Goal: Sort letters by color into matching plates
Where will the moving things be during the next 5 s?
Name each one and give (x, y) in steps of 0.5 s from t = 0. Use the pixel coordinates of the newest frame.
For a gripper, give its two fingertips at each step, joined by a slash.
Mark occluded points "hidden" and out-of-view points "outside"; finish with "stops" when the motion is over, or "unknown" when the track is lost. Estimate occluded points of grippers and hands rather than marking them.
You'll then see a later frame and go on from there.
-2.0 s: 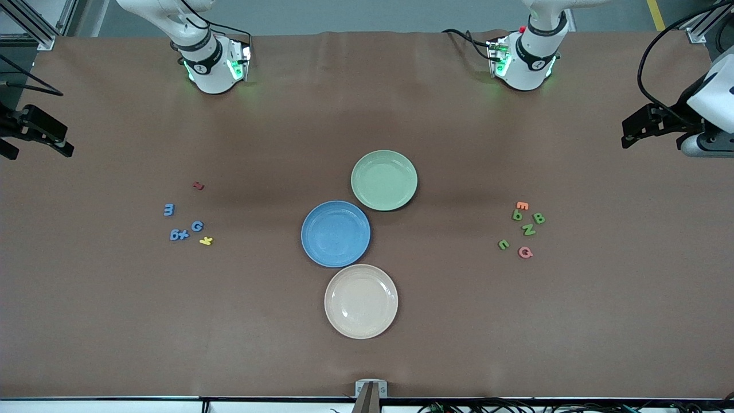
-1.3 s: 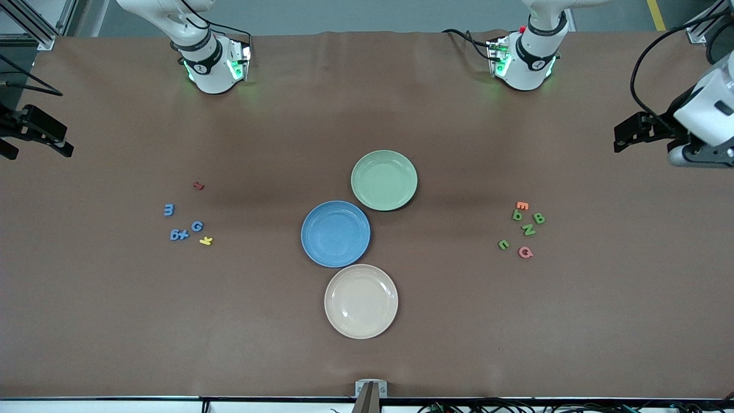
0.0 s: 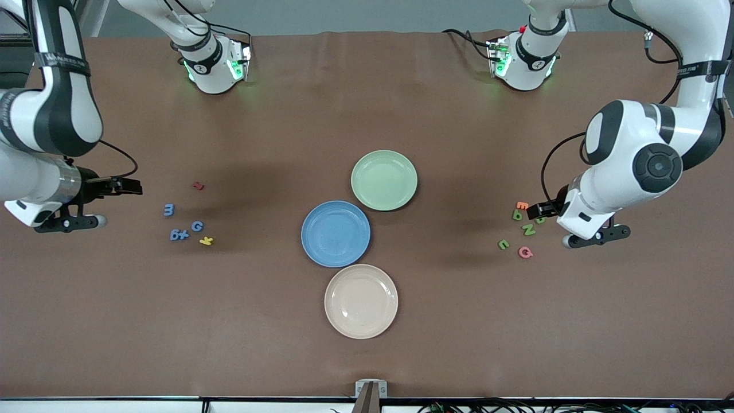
robot's left gripper: (533, 216)/(564, 209) (522, 223)/(547, 218) (514, 234)/(537, 229) (506, 242)/(525, 237) (501, 246)/(519, 240) (499, 248)/(516, 243) (501, 248)/(513, 244) (502, 247)/(510, 245) (502, 252)/(510, 249) (467, 239)/(476, 236) (431, 219)/(439, 216)
robot's right gripper: (103, 194)/(139, 190) (125, 203)/(156, 199) (137, 210)/(166, 207) (150, 211)/(172, 209) (154, 211)/(172, 208) (158, 211)/(173, 209) (161, 211)/(172, 210) (163, 212)/(171, 210) (177, 206)/(186, 205) (232, 204)/(241, 204) (279, 218)/(287, 219)

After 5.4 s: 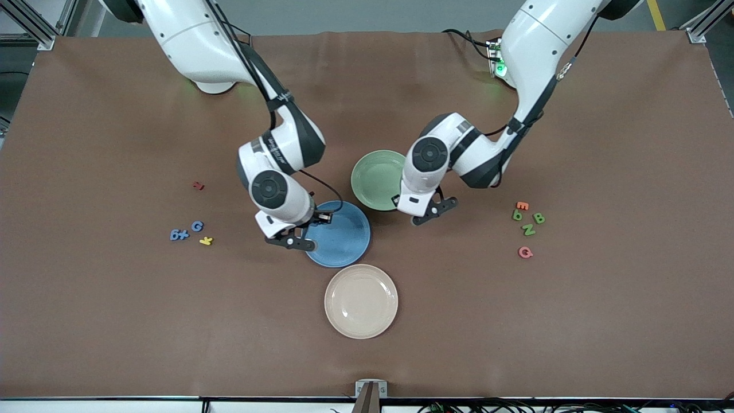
robot's left gripper: (408, 202)/(415, 199) (392, 192)/(400, 186) (392, 209)/(413, 191) (450, 243)/(476, 226) (499, 246)/(529, 238) (522, 244)/(550, 242) (514, 237)/(540, 236) (517, 236)/(539, 236) (517, 234)/(538, 234) (516, 233)/(536, 233) (521, 232)/(532, 232)
robot's right gripper: (309, 219)/(318, 220) (326, 222)/(334, 223) (303, 216)/(327, 221) (195, 202)/(230, 201) (139, 220)/(171, 210) (153, 234)/(181, 217) (157, 242)/(179, 221) (164, 243)/(180, 227) (166, 244)/(177, 232) (167, 243)/(175, 234) (162, 244)/(171, 235)

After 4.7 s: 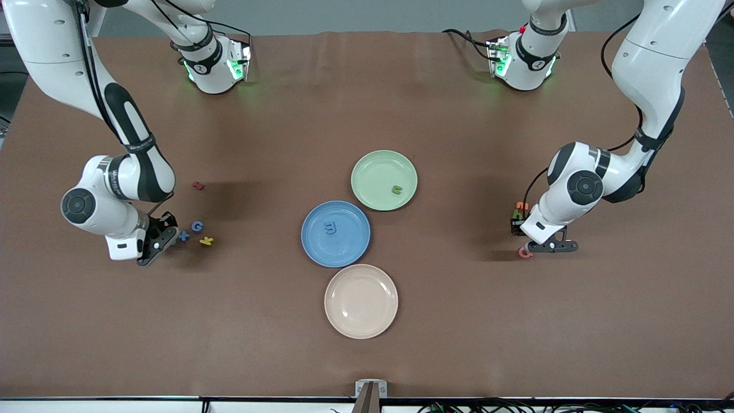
robot's left gripper: (518, 233)/(532, 233) (525, 236)/(536, 236) (526, 245)/(539, 244) (493, 235)/(505, 234) (455, 219)/(467, 217) (428, 205)/(439, 202) (401, 191)/(411, 186) (386, 183)/(397, 177) (381, 195)/(405, 180) (441, 225)/(468, 211) (471, 222)/(496, 220)
robot's right gripper: (165, 244)/(174, 235) (170, 242)/(180, 233) (237, 229)/(249, 224) (302, 215)/(314, 213) (328, 214)/(340, 214) (334, 219)/(346, 219) (328, 221)/(352, 220) (274, 208)/(307, 206) (187, 228)/(222, 226) (147, 236)/(180, 235) (151, 233)/(182, 233)

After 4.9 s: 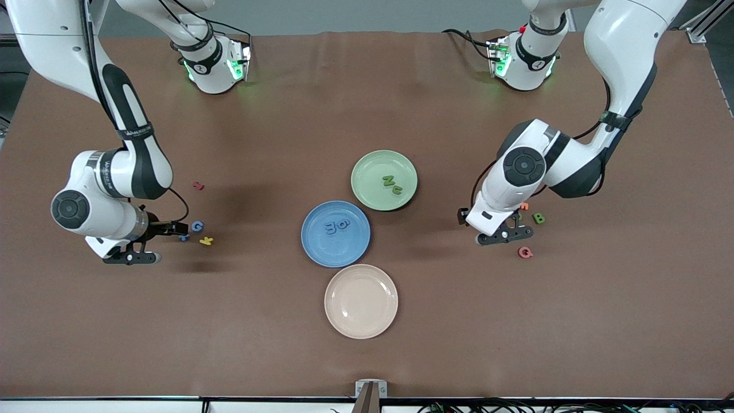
robot's left gripper: (467, 224)/(492, 219) (493, 220)/(518, 223) (506, 220)/(527, 225) (508, 216)/(526, 221) (512, 217)/(528, 222) (507, 215)/(522, 220) (509, 216)/(524, 220) (511, 216)/(524, 220) (516, 222)/(525, 225) (503, 225)/(512, 227) (463, 209)/(472, 210)
robot's right gripper: (153, 233)/(184, 232) (159, 233)/(183, 233) (169, 233)/(188, 234) (172, 236)/(191, 237) (174, 236)/(190, 237) (177, 237)/(187, 237) (181, 237)/(191, 237) (208, 233)/(219, 233) (291, 214)/(302, 217) (333, 222)/(343, 226) (345, 232)/(355, 235)

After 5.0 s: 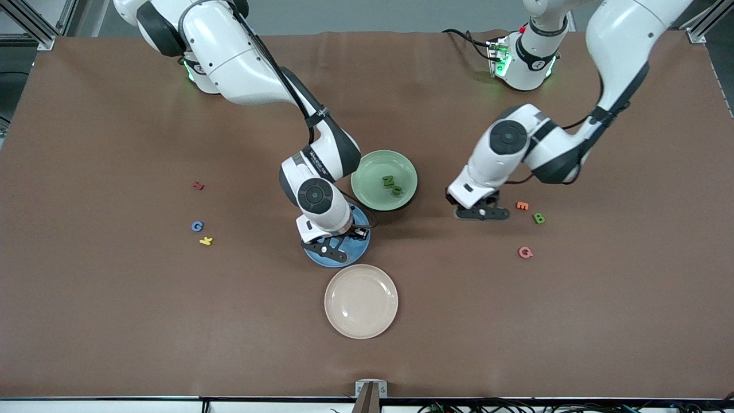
robot's left gripper: (459, 208)/(468, 208) (424, 187)/(433, 186) (394, 169)/(402, 167) (384, 176)/(406, 170) (424, 215)/(453, 205) (494, 233)/(521, 223) (540, 234)/(563, 222) (538, 225)/(558, 215) (536, 222)/(551, 214) stops
robot's right gripper: (346, 232)/(355, 235) (340, 231)/(361, 238) (284, 212)/(317, 219) (196, 213)/(230, 211) (165, 227)/(197, 221) (170, 232)/(199, 226) (180, 230)/(201, 226) (184, 229)/(202, 225) (186, 228)/(203, 224) stops

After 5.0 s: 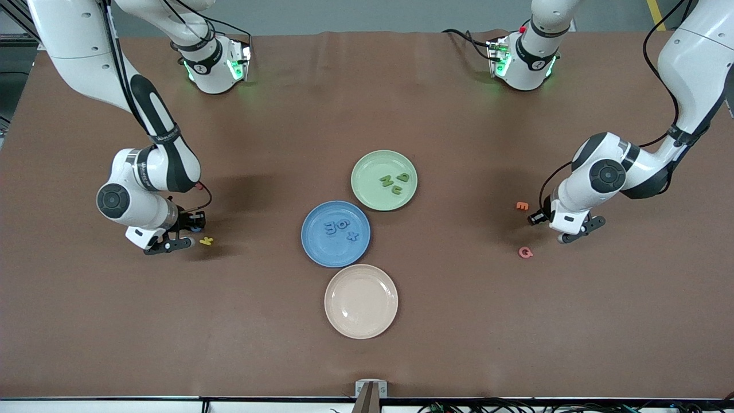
blue letter G: (197, 226) hidden hidden hidden (336, 243) stops
robot's left gripper: (533, 222)/(546, 216) (535, 222)/(542, 218) (533, 233)/(541, 229) (496, 225)/(505, 222) (445, 203)/(454, 200) (408, 182)/(416, 179) (390, 176)/(399, 172) (384, 191)/(408, 179) (425, 235)/(454, 222) (486, 264)/(517, 249) (546, 279)/(581, 264)
robot's right gripper: (190, 227)/(201, 225) (198, 222)/(209, 220) (246, 207)/(258, 208) (305, 208)/(316, 211) (323, 233)/(334, 236) (328, 242)/(340, 245) (322, 242)/(343, 247) (292, 213)/(325, 222) (188, 157)/(226, 163) (103, 150)/(144, 149) (51, 150)/(97, 148)

